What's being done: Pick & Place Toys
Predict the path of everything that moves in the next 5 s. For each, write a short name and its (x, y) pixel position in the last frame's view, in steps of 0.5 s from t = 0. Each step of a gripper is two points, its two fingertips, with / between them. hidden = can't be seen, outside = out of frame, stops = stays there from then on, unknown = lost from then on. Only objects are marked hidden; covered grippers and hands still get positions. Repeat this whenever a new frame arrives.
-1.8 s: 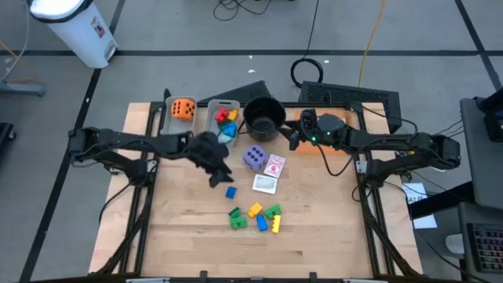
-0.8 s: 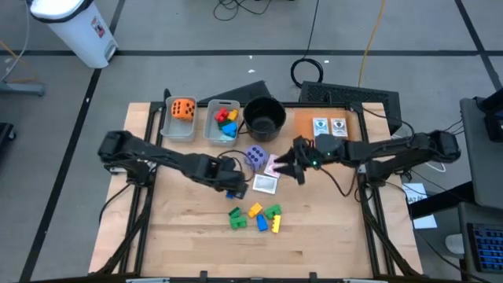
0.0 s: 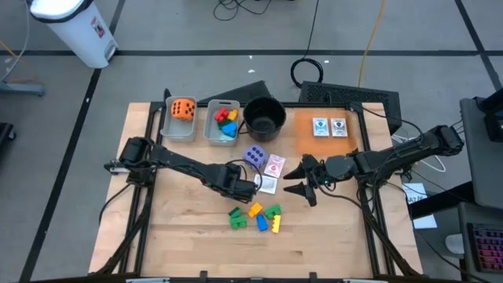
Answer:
robot's left gripper: (223, 186)/(234, 191) (225, 189)/(236, 194) (224, 190)/(235, 194) (224, 189)/(235, 194) (226, 190)/(233, 193) (227, 190)/(234, 193) (225, 191)/(231, 194) (222, 181)/(229, 184) (213, 157)/(219, 159) (210, 132)/(217, 134) (203, 112)/(209, 116)
robot's right gripper: (283, 189)/(283, 179) (283, 189)/(283, 179) (284, 189)/(283, 179) (284, 189)/(284, 179) (284, 189)/(284, 179) (284, 189)/(284, 179) (284, 189)/(284, 179) (284, 189)/(284, 179) (283, 189)/(283, 179) (281, 182)/(282, 172) (279, 171)/(281, 162)

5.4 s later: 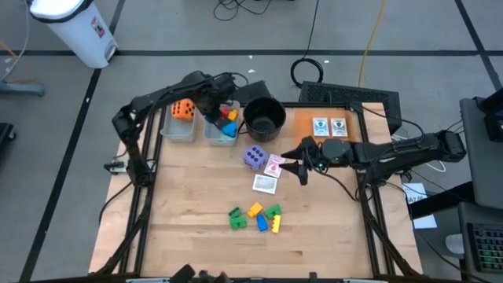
small blue block: (211, 118) (218, 123) (221, 127) (220, 130) (219, 134) stops
robot's left gripper: (208, 115)/(213, 120) (217, 120)/(221, 125) (222, 123)/(226, 127) (220, 128)/(224, 133) (217, 127)/(224, 134) (214, 125)/(223, 133) (244, 98)/(251, 104) (262, 146)/(267, 154) (240, 185)/(246, 195) (239, 171)/(244, 183) (235, 173)/(240, 185)
robot's right gripper: (279, 165)/(281, 156) (279, 157)/(282, 149) (279, 157)/(282, 149) (279, 157)/(282, 149) (279, 157)/(282, 149) (279, 157)/(282, 149) (279, 163)/(282, 155) (284, 188)/(284, 178) (277, 186)/(278, 176) (260, 187)/(262, 177) (265, 190)/(266, 178)

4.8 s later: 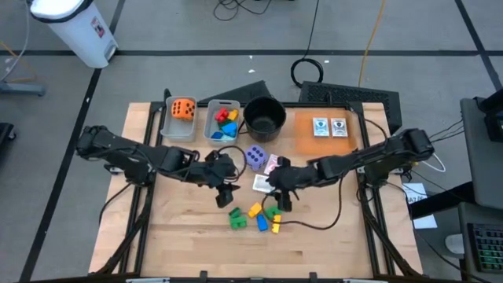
white card box: (265, 184) (265, 184) (265, 184) (265, 184) (265, 184) (264, 181) (263, 170) (262, 159) stops
robot's left gripper: (237, 175)/(241, 187) (235, 174)/(239, 185) (234, 179)/(238, 190) (234, 178)/(238, 189) (233, 178)/(238, 189) (233, 178)/(238, 189) (234, 168)/(241, 176) (247, 145)/(254, 148) (251, 148)/(259, 151) (254, 150)/(259, 152) (255, 151)/(258, 152)
robot's right gripper: (266, 194)/(266, 182) (265, 188)/(267, 175) (265, 196)/(266, 179) (264, 193)/(266, 177) (269, 193)/(272, 176) (267, 191)/(270, 177) (259, 177)/(263, 162) (261, 169)/(266, 153) (260, 165)/(265, 149) stops

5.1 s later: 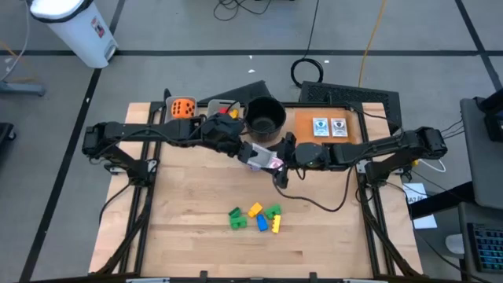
white card box: (262, 157) (263, 167) (271, 174) (270, 169) (270, 167) (271, 167) (273, 164) (272, 163) stops
robot's left gripper: (256, 153)/(258, 154) (260, 162)/(260, 165) (265, 168)/(263, 174) (263, 163)/(261, 169) (263, 160)/(261, 165) (264, 159)/(263, 164) (266, 157)/(264, 161) (269, 157)/(267, 162) (268, 160)/(266, 165) (266, 165)/(264, 170) (266, 166)/(264, 171)
robot's right gripper: (261, 167)/(265, 150) (269, 162)/(269, 148) (282, 161)/(272, 158) (273, 166)/(262, 166) (278, 166)/(264, 167) (273, 169)/(262, 170) (274, 172)/(262, 172) (275, 179)/(264, 178) (275, 178)/(264, 177) stops

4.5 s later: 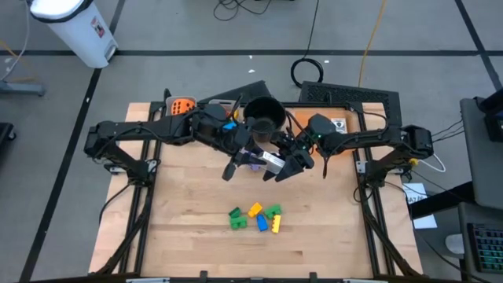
white card box: (272, 161) (272, 160) (272, 159) (272, 157) (270, 152) (270, 149) (266, 138) (259, 127) (260, 124) stops
robot's left gripper: (266, 165)/(264, 170) (266, 166)/(264, 171) (269, 160)/(266, 167) (270, 156)/(268, 162) (272, 150)/(268, 164) (265, 128)/(262, 145) (242, 104)/(243, 118) (236, 106)/(240, 111) (242, 109)/(249, 109) (255, 118)/(261, 118) (257, 119)/(260, 119)
robot's right gripper: (275, 177)/(264, 177) (275, 174)/(264, 174) (276, 174)/(264, 174) (275, 171)/(263, 171) (273, 167)/(262, 167) (273, 164)/(262, 163) (272, 155)/(260, 153) (257, 147)/(253, 134) (255, 135)/(258, 118) (260, 134)/(264, 117) (260, 134)/(263, 117)

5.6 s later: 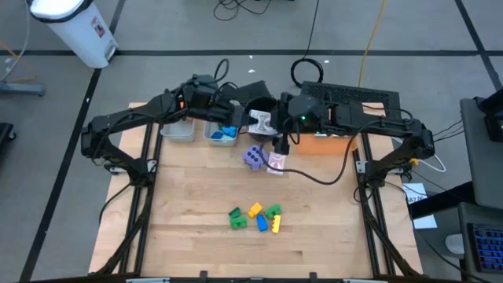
white card box: (263, 123) (268, 125) (270, 123) (271, 119) (274, 109) (284, 108) (294, 107) (302, 108) (302, 114) (303, 122) (303, 125)
robot's left gripper: (256, 122)/(258, 122) (264, 125)/(266, 125) (265, 122)/(267, 122) (266, 121)/(268, 121) (267, 102)/(269, 103) (265, 83)/(269, 85) (249, 76)/(247, 79) (223, 81)/(221, 89) (221, 90)/(219, 98) stops
robot's right gripper: (261, 133)/(265, 113) (264, 135)/(266, 113) (269, 130)/(272, 110) (270, 128)/(273, 109) (273, 116)/(277, 97) (281, 93)/(288, 76) (295, 93)/(308, 81) (304, 106)/(319, 103) (303, 112)/(318, 110) (305, 120)/(319, 119) (302, 122)/(316, 122)

